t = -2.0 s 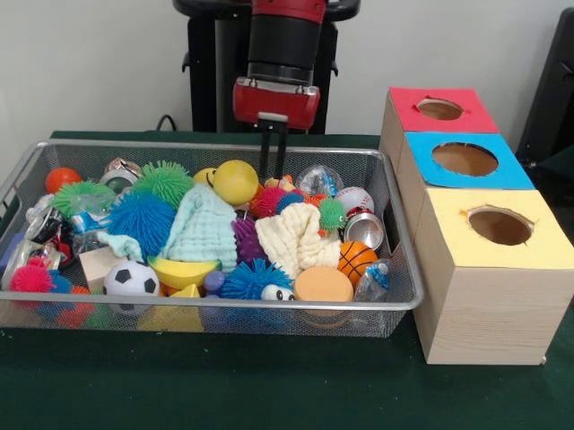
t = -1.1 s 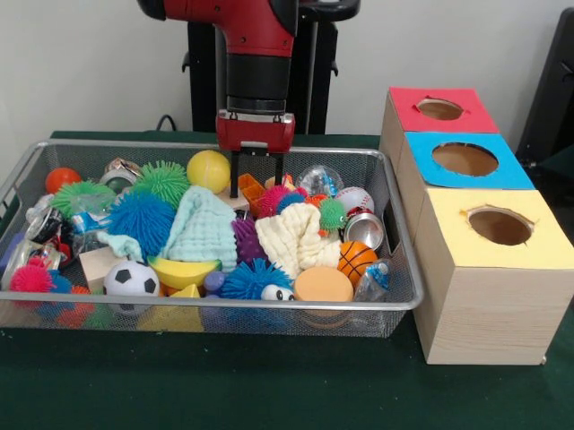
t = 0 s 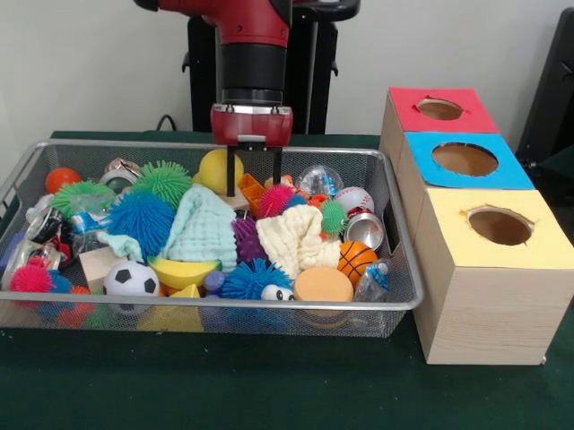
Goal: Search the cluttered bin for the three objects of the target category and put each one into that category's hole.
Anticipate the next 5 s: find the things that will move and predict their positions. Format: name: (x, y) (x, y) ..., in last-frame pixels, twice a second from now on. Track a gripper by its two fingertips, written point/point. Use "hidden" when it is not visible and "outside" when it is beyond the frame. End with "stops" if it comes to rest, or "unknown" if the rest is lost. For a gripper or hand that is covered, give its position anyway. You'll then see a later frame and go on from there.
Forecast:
gripper: (266, 196)/(235, 196) (271, 195)/(240, 194) (256, 198)/(222, 196) (214, 201)/(178, 198) (196, 227)/(159, 223) (224, 264)/(191, 262) (224, 278)/(191, 276) (205, 277)/(205, 277) (203, 271)/(203, 271) (206, 236)/(206, 236) (214, 212)/(214, 212)

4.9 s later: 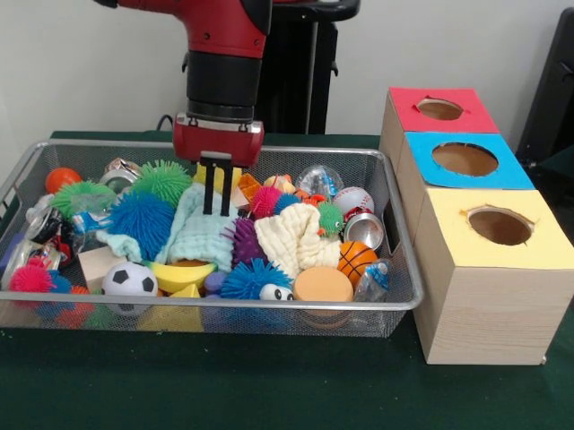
gripper: (212, 217)/(212, 217) (240, 200)/(206, 198) (251, 199)/(218, 197) (267, 201)/(235, 199) (254, 198)/(224, 195) (232, 197)/(203, 193) (222, 199)/(193, 196) (219, 197)/(189, 193) (219, 196)/(189, 191) (223, 209)/(193, 205) (218, 214)/(187, 208)

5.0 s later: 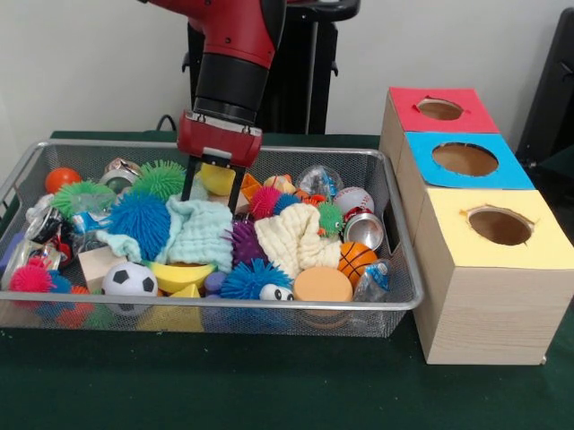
yellow tennis ball: (220, 174) (227, 176) (225, 179) (226, 179) (237, 180) stops
gripper: (218, 214)/(187, 208) (208, 216)/(177, 209) (189, 220)/(165, 213) (176, 218)/(176, 218) (169, 195)/(169, 195) (145, 144)/(145, 144) (140, 108)/(140, 108) (169, 121)/(135, 110) (188, 141)/(152, 133) (207, 153)/(171, 146) (227, 168)/(192, 163)

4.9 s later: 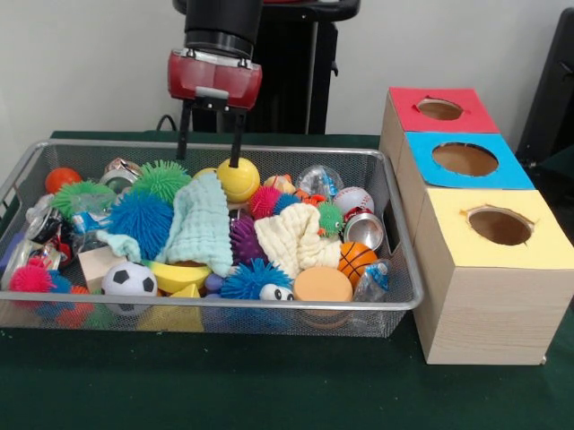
yellow tennis ball: (237, 180) (237, 180) (238, 181) (233, 183) (219, 187) (210, 190) (208, 192) (208, 192) (210, 190) (209, 193) (208, 195)
light blue cloth: (197, 225) (197, 225) (197, 225) (191, 228) (178, 233) (146, 235) (136, 236) (135, 236) (131, 236) (120, 233) (115, 231)
large blue spiky ball: (141, 223) (141, 223) (141, 223) (141, 223) (138, 223) (130, 219) (126, 218) (126, 218) (123, 216) (114, 211) (111, 208)
toy banana: (178, 277) (178, 277) (178, 277) (177, 277) (175, 278) (173, 278) (173, 278) (173, 278) (170, 275) (161, 269) (159, 268)
brown plush animal: hidden hidden hidden hidden hidden (179, 249) (178, 249) (178, 249) (175, 248) (166, 242) (163, 239)
long orange toy brick: (186, 268) (186, 268) (186, 268) (186, 268) (186, 269) (183, 271) (183, 271) (183, 271) (179, 271) (167, 268) (161, 264)
wooden hexagonal block: (102, 268) (102, 268) (102, 268) (102, 268) (99, 268) (94, 267) (92, 267) (91, 267) (88, 267) (80, 266) (78, 265)
gripper: (221, 165)/(186, 159) (252, 189)/(218, 186) (260, 215)/(228, 212) (248, 230)/(217, 226) (217, 244)/(185, 239) (173, 259)/(140, 252) (164, 271)/(131, 264) (163, 271)/(130, 264) (158, 269)/(126, 261) (146, 263)/(115, 254) (142, 262)/(111, 253)

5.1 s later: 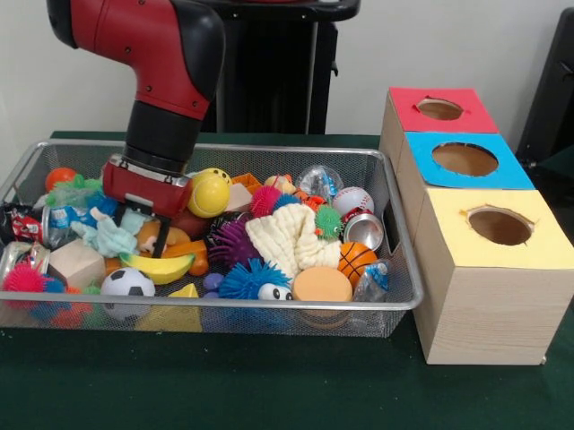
yellow tennis ball: (207, 195) (206, 196) (203, 199) (204, 199) (204, 199) (205, 198) (218, 184) (226, 176) (224, 176) (228, 179) (247, 178)
light blue cloth: (113, 230) (112, 230) (117, 225) (124, 222) (125, 221) (128, 218) (148, 212) (163, 210) (165, 210) (171, 209) (186, 204)
large blue spiky ball: (110, 207) (110, 205) (110, 199) (114, 195) (115, 194) (118, 191) (134, 192) (146, 196) (147, 196) (151, 199) (154, 206)
toy banana: (159, 268) (167, 276) (177, 275) (178, 275) stops
brown plush animal: (161, 238) (159, 235) (162, 225) (165, 220) (165, 219) (168, 215) (183, 209) (192, 205) (193, 205) (198, 207) (208, 212)
long orange toy brick: (160, 262) (158, 259) (161, 249) (164, 246) (164, 245) (165, 245) (166, 245) (167, 245) (168, 245) (170, 247) (173, 252)
gripper: (142, 262)/(111, 252) (140, 257)/(110, 247) (149, 245)/(120, 235) (157, 238)/(128, 228) (157, 236)/(129, 226) (162, 232)/(134, 222) (185, 218)/(159, 209) (199, 212)/(174, 203) (202, 212)/(178, 203) (205, 214)/(182, 205) (225, 214)/(201, 208)

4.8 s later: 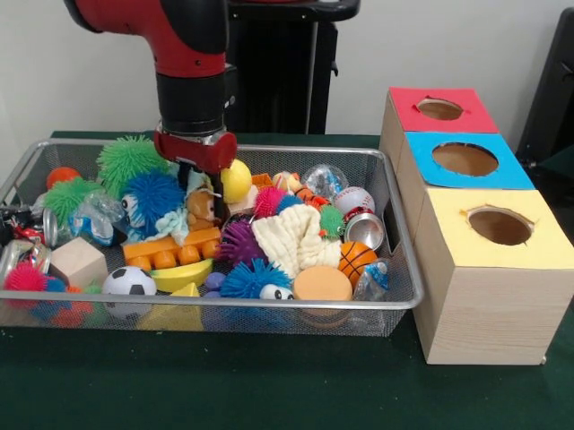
yellow tennis ball: (231, 181) (272, 173) (303, 168) (314, 168) (317, 165) (314, 157) (301, 150) (298, 157) (310, 166) (315, 168) (315, 168)
light blue cloth: (176, 209) (202, 197) (221, 191) (227, 191) (230, 189) stops
large blue spiky ball: (153, 202) (156, 214) (158, 221) (159, 223) stops
large green spiky ball: (132, 167) (139, 171) (146, 176) (150, 178) stops
brown plush animal: (202, 210) (218, 216) (230, 217) stops
gripper: (210, 215)/(186, 207) (253, 210)/(229, 206) (309, 198)/(284, 196) (319, 194)/(295, 193) (323, 191)/(299, 190) (317, 175)/(291, 173) (293, 160)/(267, 157) (252, 146)/(228, 141) (211, 133)/(188, 127) (180, 133)/(159, 127) (171, 137)/(148, 132)

